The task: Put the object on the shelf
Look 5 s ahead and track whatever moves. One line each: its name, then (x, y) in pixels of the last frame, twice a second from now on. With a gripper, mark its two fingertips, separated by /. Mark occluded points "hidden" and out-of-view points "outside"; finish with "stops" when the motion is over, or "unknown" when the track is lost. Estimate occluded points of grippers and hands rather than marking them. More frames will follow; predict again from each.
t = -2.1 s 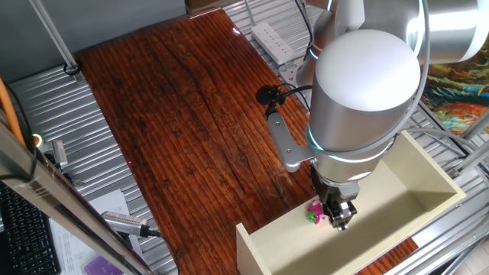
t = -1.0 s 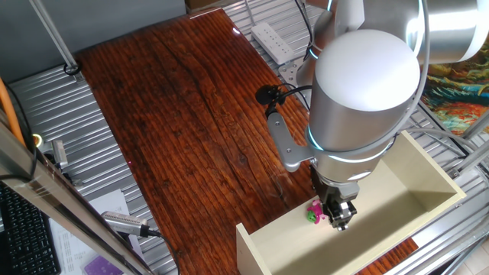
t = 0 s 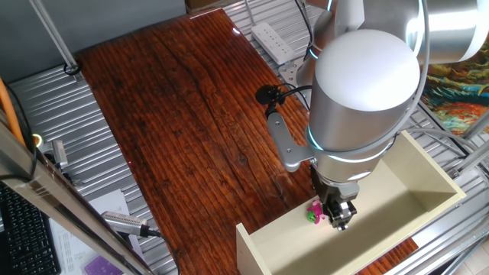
gripper: (332, 217)/(320, 192) (332, 217)/(320, 192) (332, 217)/(320, 192) (332, 217)/(320, 192) (332, 217)/(320, 192) (332, 217)/(320, 191) (332, 217)/(320, 191) (332, 217)/(320, 191) (332, 217)/(320, 191) (332, 210)/(319, 185) (326, 197)/(313, 172)

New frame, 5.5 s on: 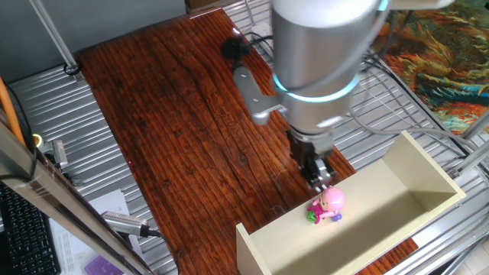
gripper: (312, 184)/(300, 162) (302, 175)/(298, 168) stops

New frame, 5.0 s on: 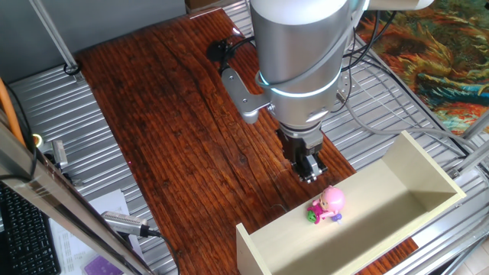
gripper: (302, 174)/(297, 167) (302, 173)/(297, 166) (295, 165)/(291, 158) (277, 153)/(277, 152) (275, 153)/(275, 153) (273, 153)/(273, 153) (273, 152)/(273, 152) (268, 147)/(268, 147) stops

